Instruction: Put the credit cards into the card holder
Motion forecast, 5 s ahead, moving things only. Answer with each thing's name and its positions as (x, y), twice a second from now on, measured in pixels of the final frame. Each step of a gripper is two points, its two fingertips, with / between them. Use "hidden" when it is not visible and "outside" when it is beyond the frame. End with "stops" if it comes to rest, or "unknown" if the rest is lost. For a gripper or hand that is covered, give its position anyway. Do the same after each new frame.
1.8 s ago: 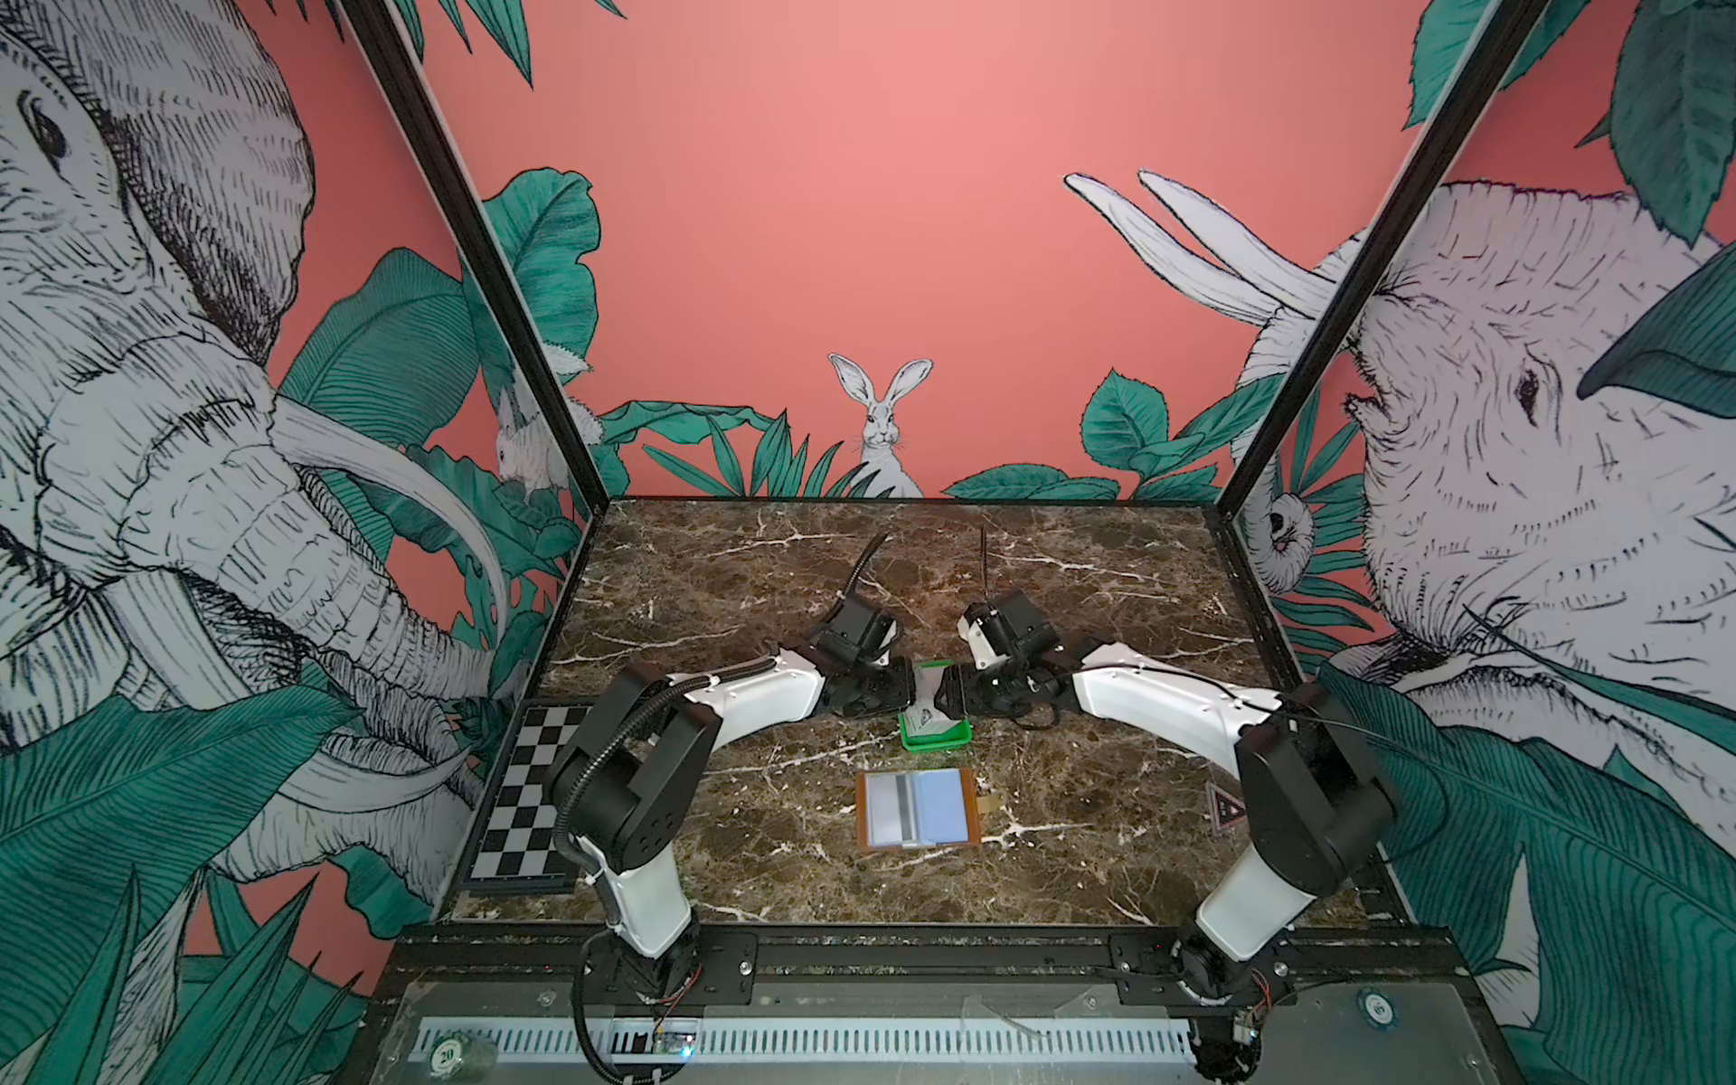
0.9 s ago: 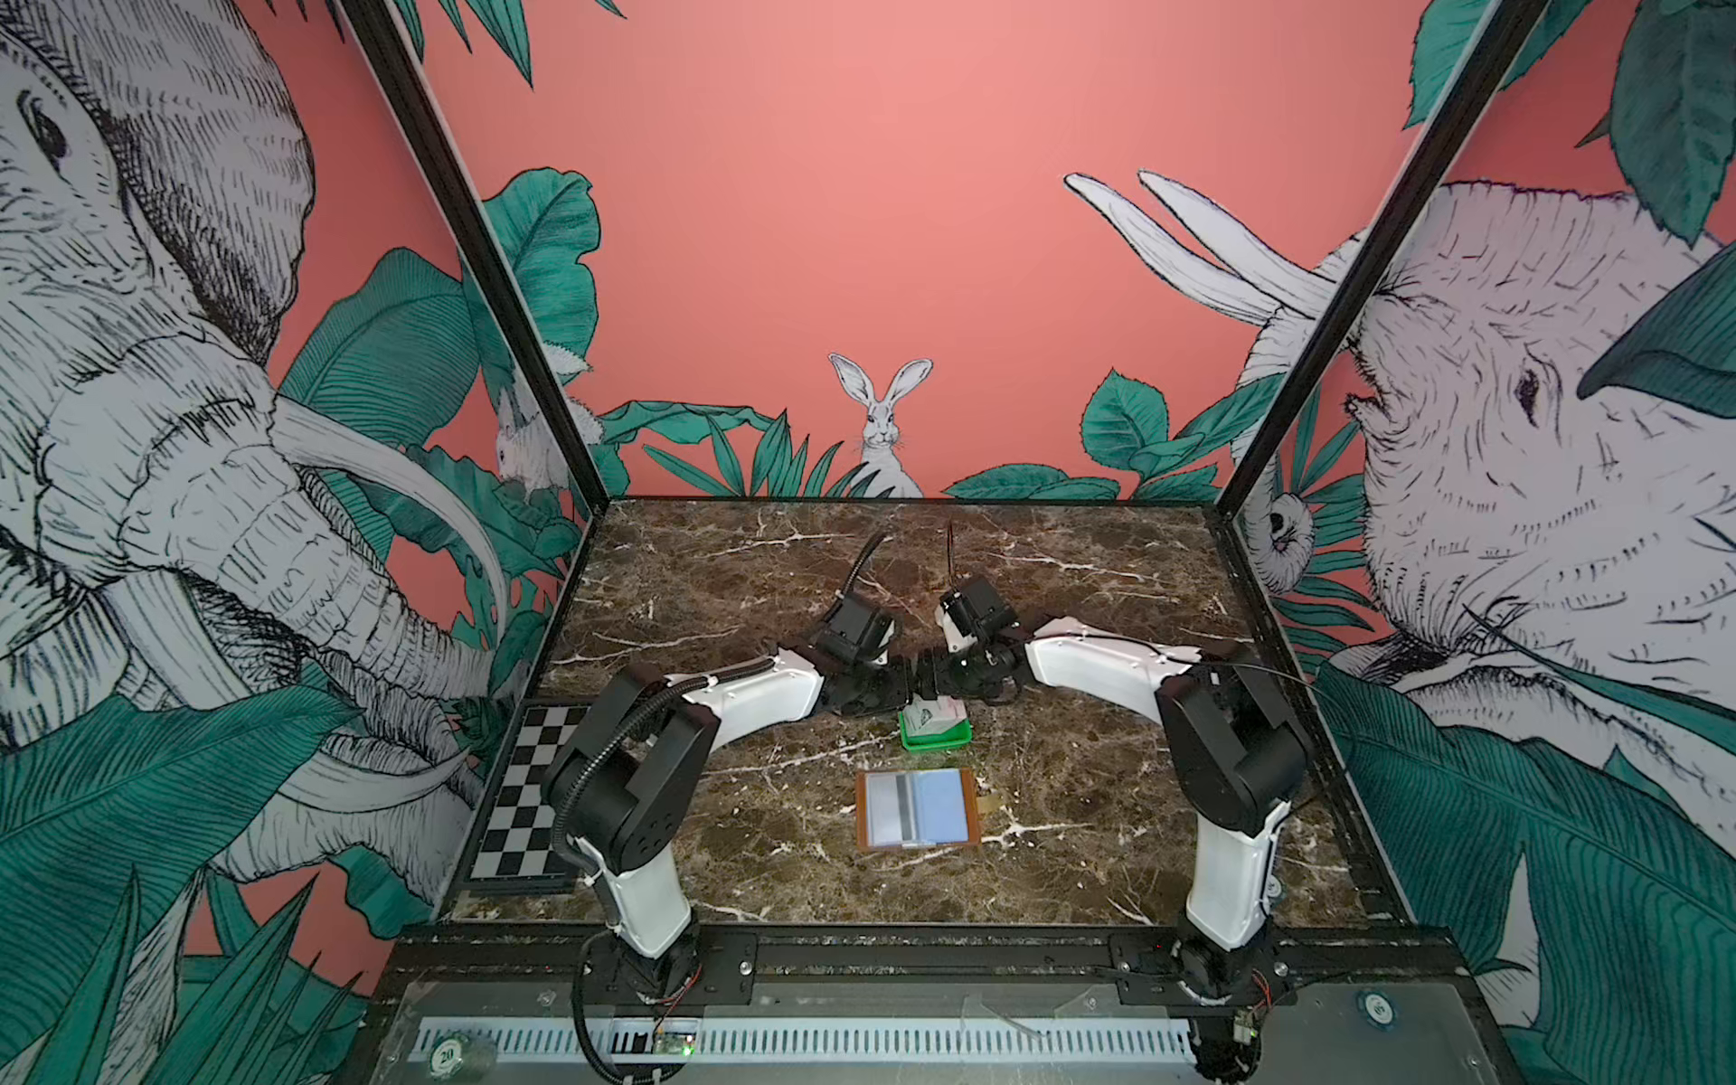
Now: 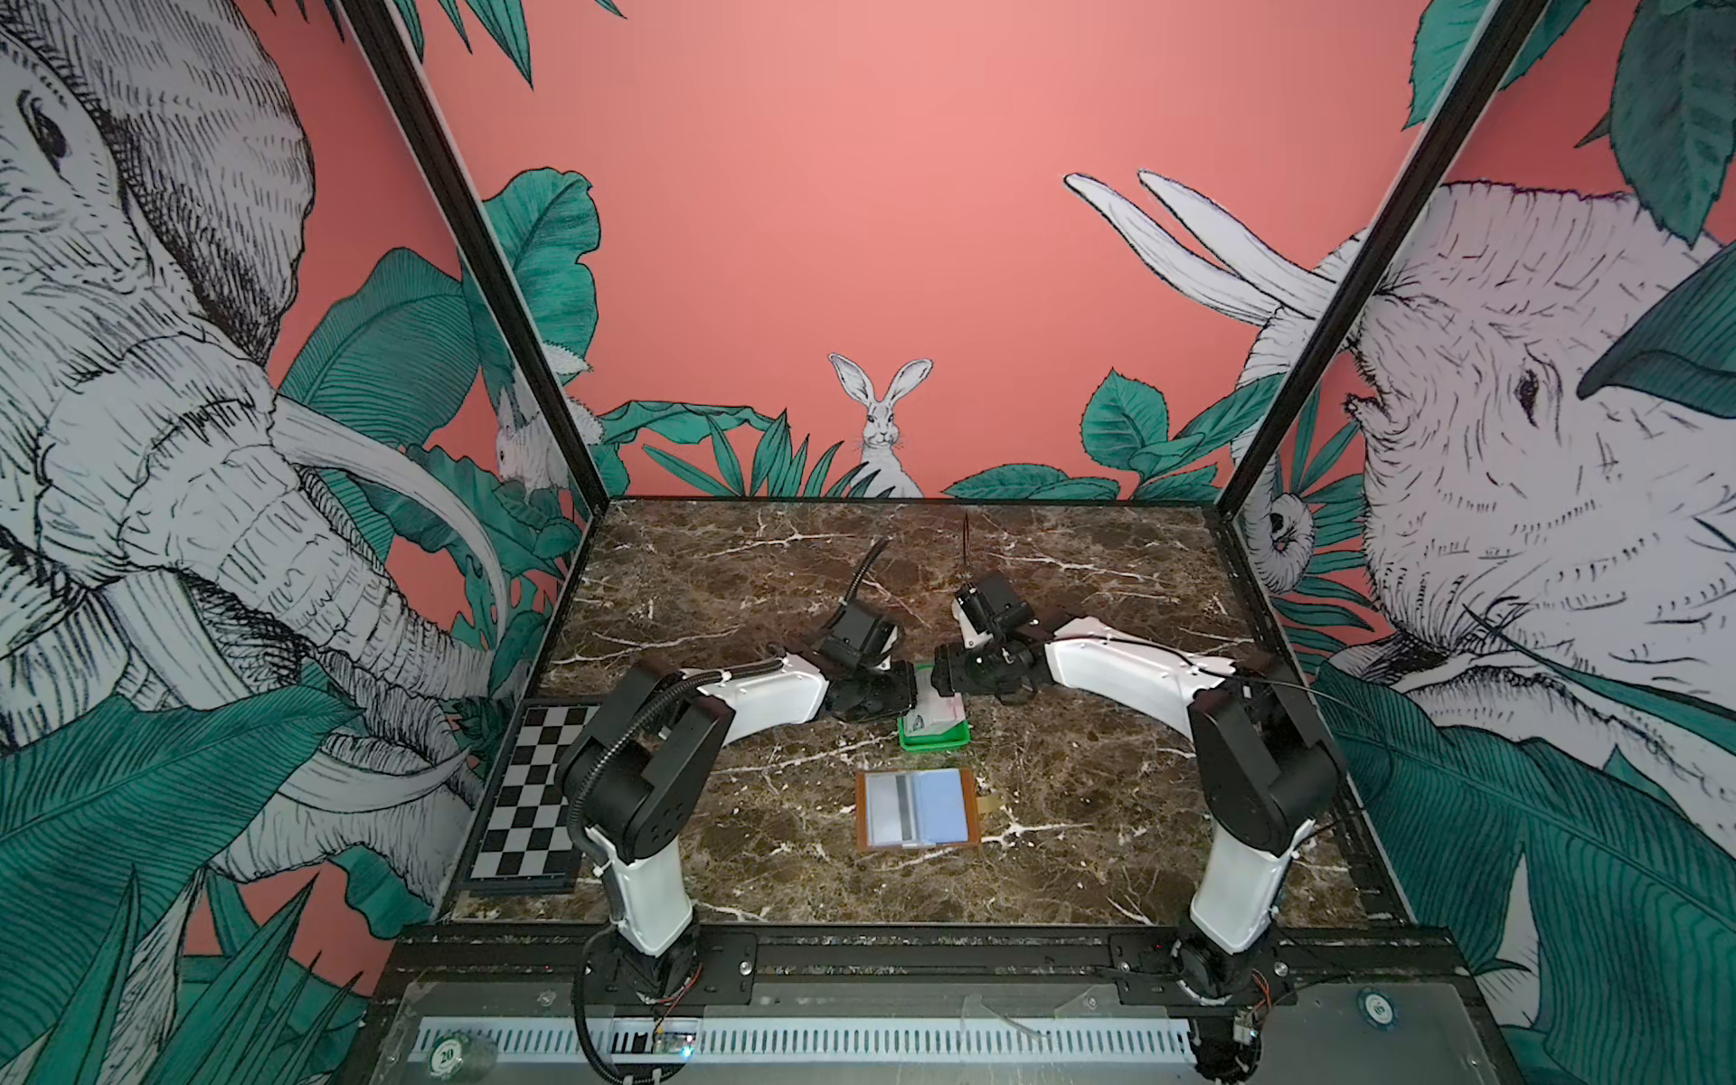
robot's right gripper: (932, 681)/(972, 680) (928, 683)/(971, 683) (916, 683)/(958, 685) (916, 684)/(958, 685) (925, 684)/(967, 685) (931, 681)/(973, 682) (937, 676)/(968, 678) (931, 674)/(945, 675) (926, 673)/(932, 674) (928, 671)/(930, 671) (952, 669)/(954, 669)

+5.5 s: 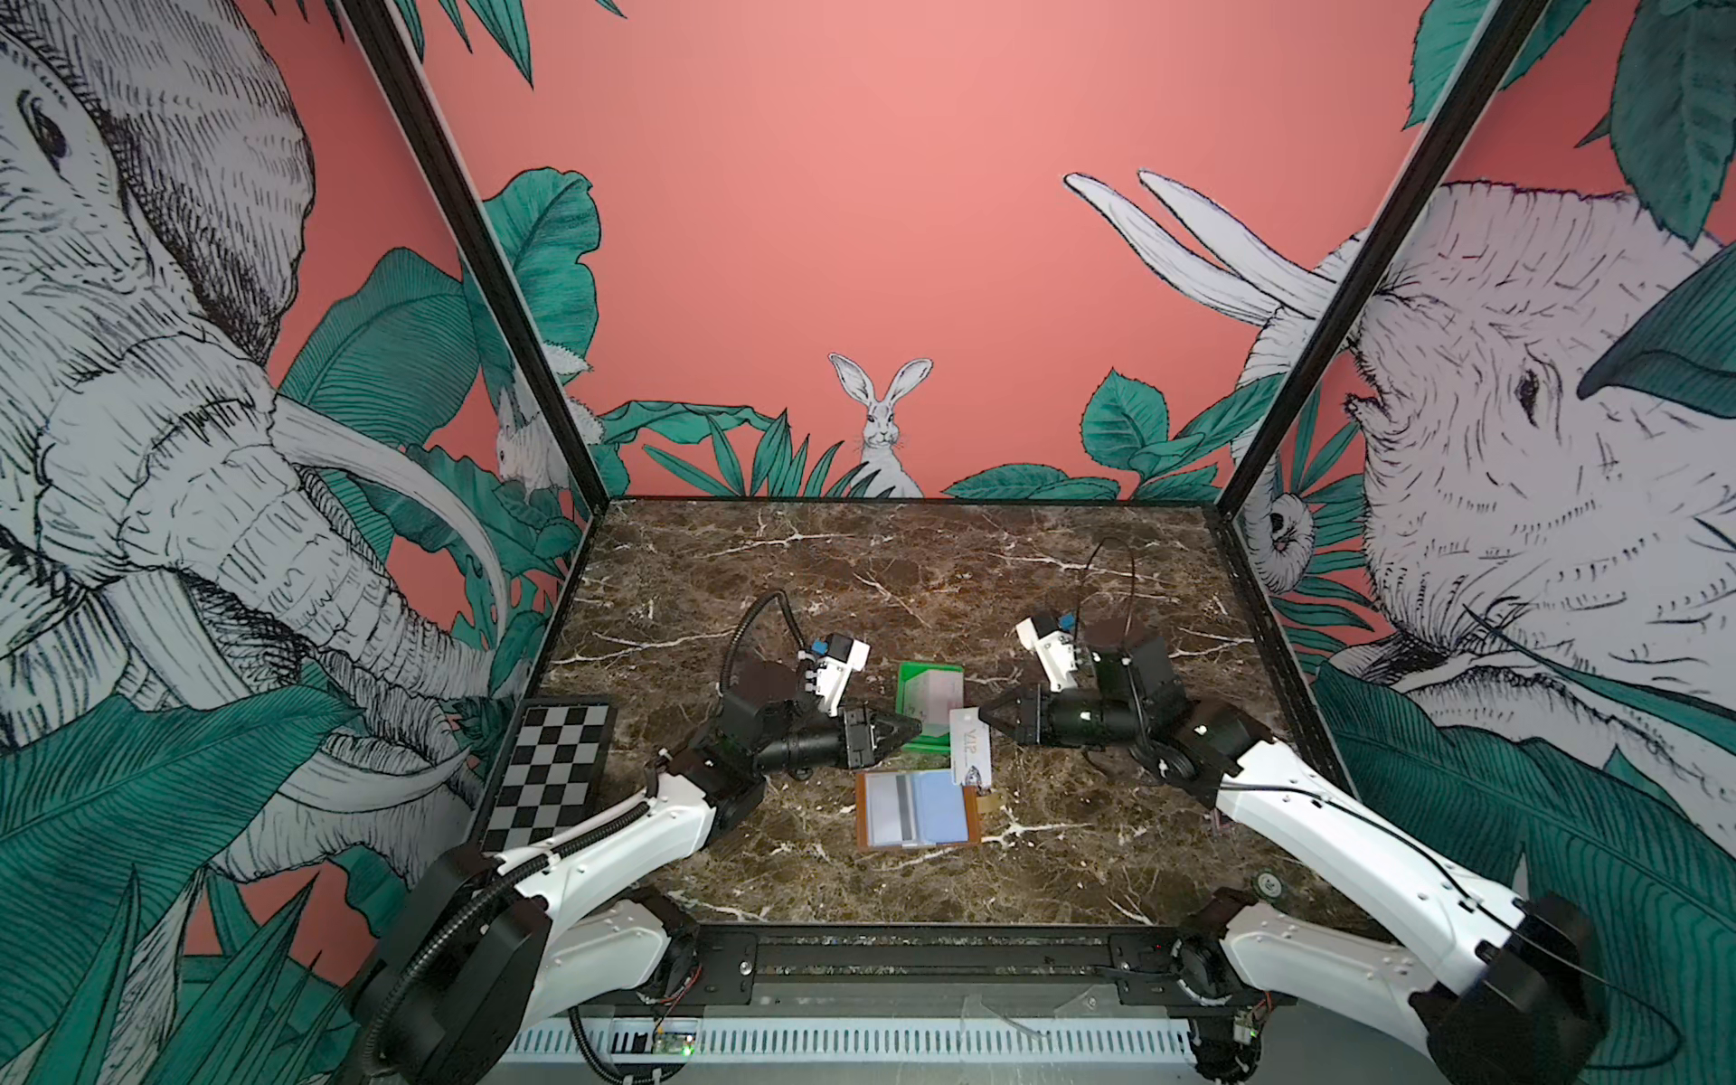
white credit card: (968, 749) (963, 751) (952, 741) (955, 741) (930, 754) (911, 789) (903, 800) stops
robot's left gripper: (910, 726)/(919, 726) (923, 725)/(928, 728) (935, 736)/(937, 738) (945, 747)/(945, 747) (921, 759)/(921, 759) (904, 791)/(904, 791) (897, 800)/(897, 800) stops
robot's right gripper: (978, 715)/(979, 715) (979, 718)/(980, 719) (969, 707)/(969, 707) (967, 705)/(968, 706) (975, 754)/(986, 756) (979, 819)/(989, 818) (973, 812)/(982, 812) stops

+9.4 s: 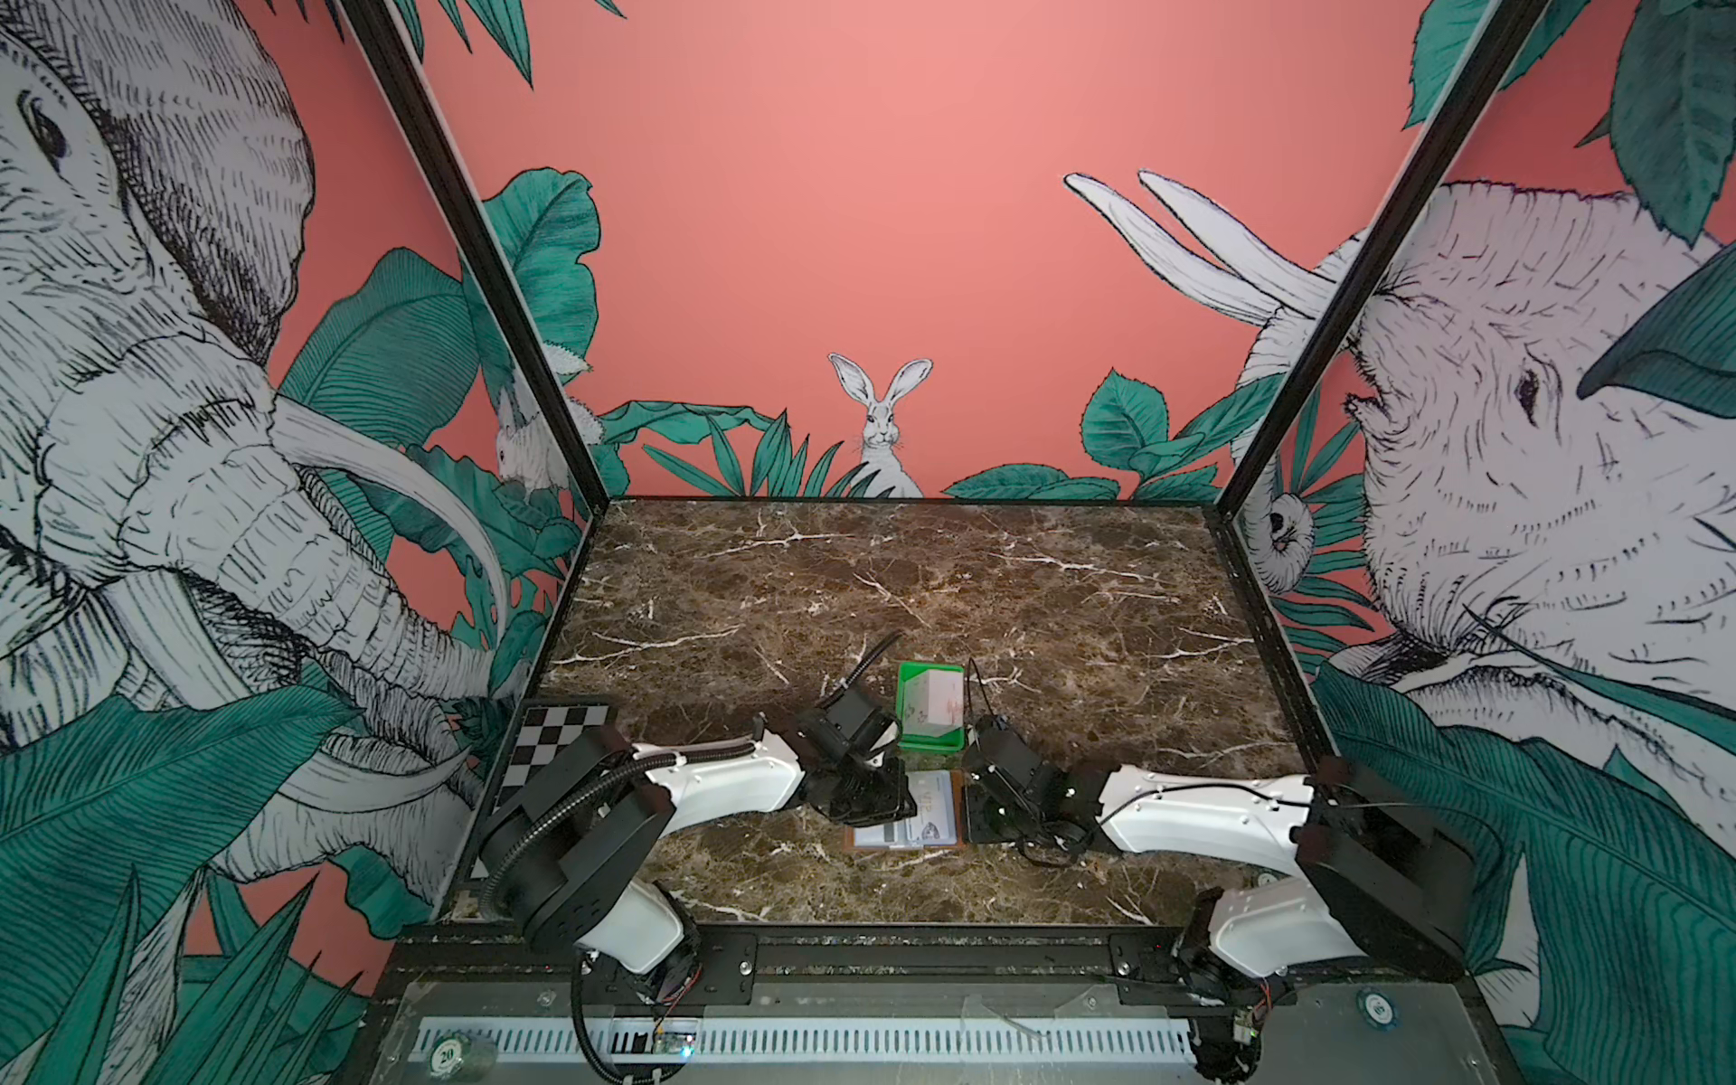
robot's left gripper: (902, 814)/(915, 812) (885, 803)/(904, 801) (845, 799)/(876, 793) (844, 822)/(878, 814) (847, 817)/(875, 811) (882, 804)/(908, 797) (902, 794)/(926, 789) (908, 796)/(931, 790) (913, 794)/(937, 789) (870, 794)/(900, 788) (848, 818)/(881, 812)

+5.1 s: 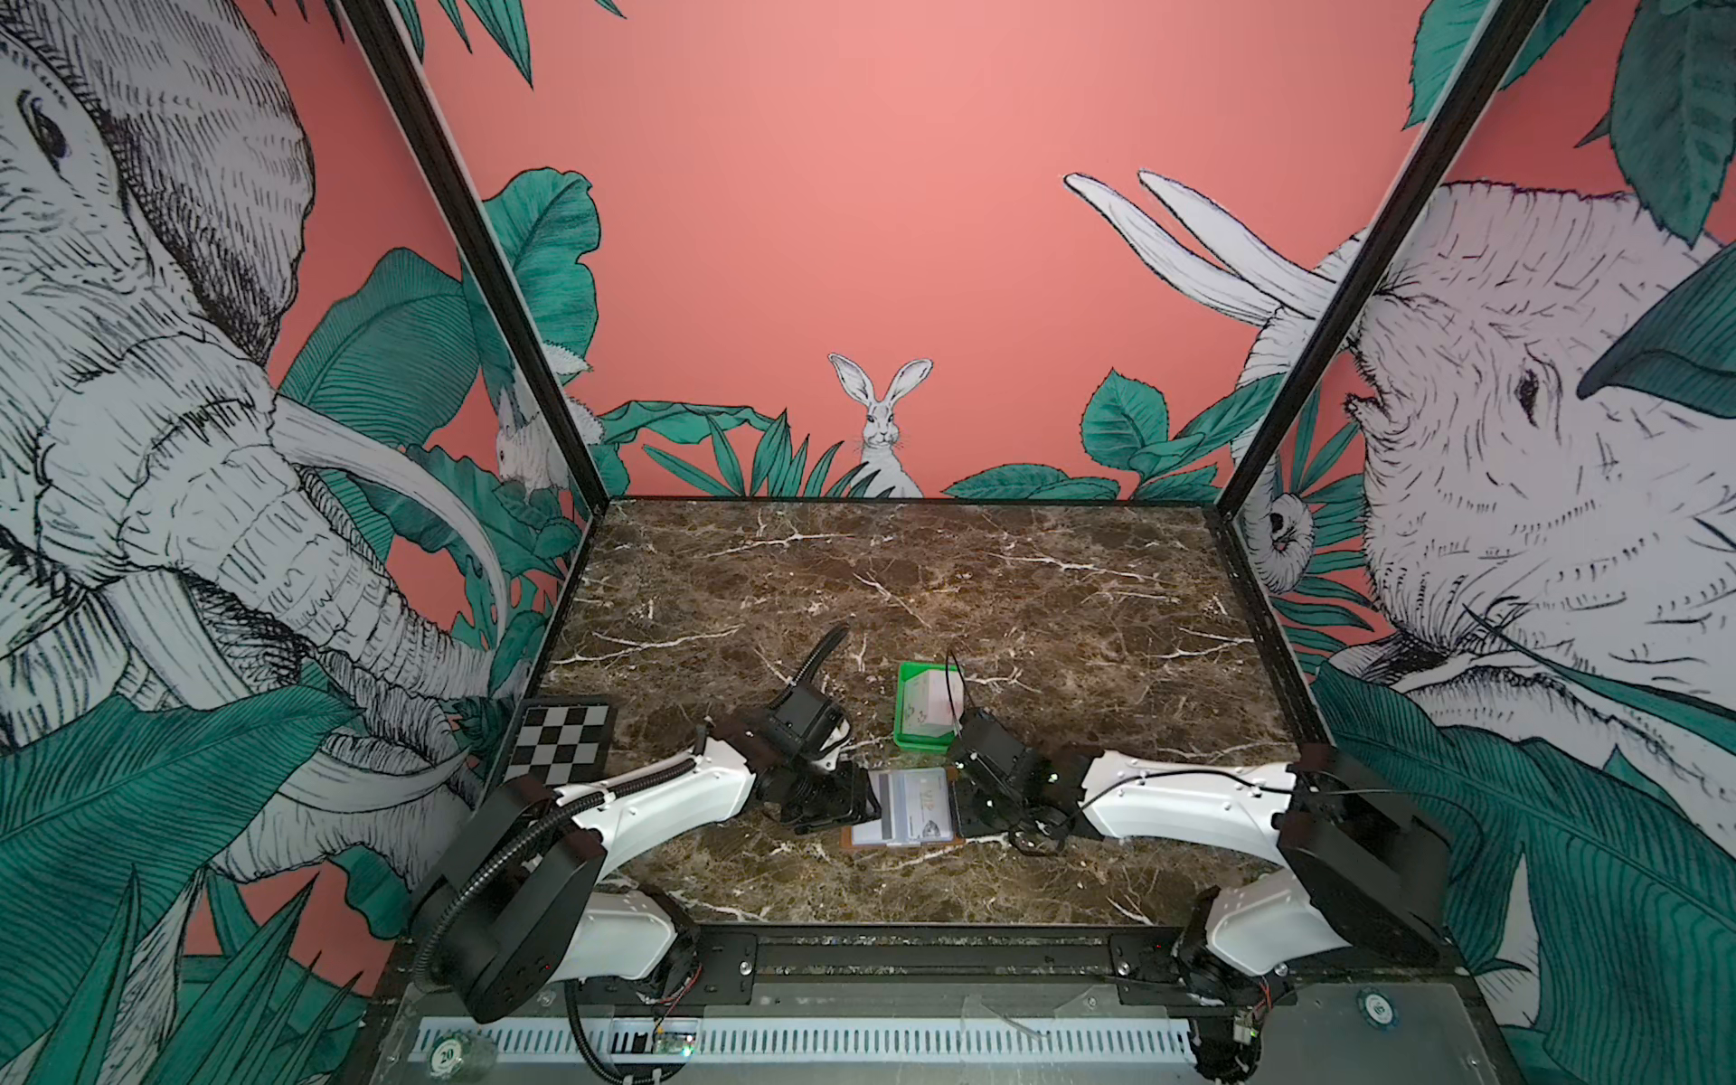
brown leather card holder: (903, 806) (903, 806) (909, 806) (925, 803) stops
robot's left gripper: (845, 821)/(879, 815) (839, 825)/(874, 820) (856, 818)/(886, 812) (896, 802)/(923, 796) (928, 797)/(947, 794) (922, 801)/(942, 799) stops
robot's right gripper: (955, 811)/(961, 810) (955, 812)/(962, 811) (959, 812)/(965, 811) (957, 811)/(963, 810) (962, 798)/(973, 797) (983, 791)/(1000, 790) (984, 793)/(996, 792) (985, 791)/(990, 791) (963, 789)/(965, 789) (950, 798)/(952, 798) (942, 799)/(944, 799)

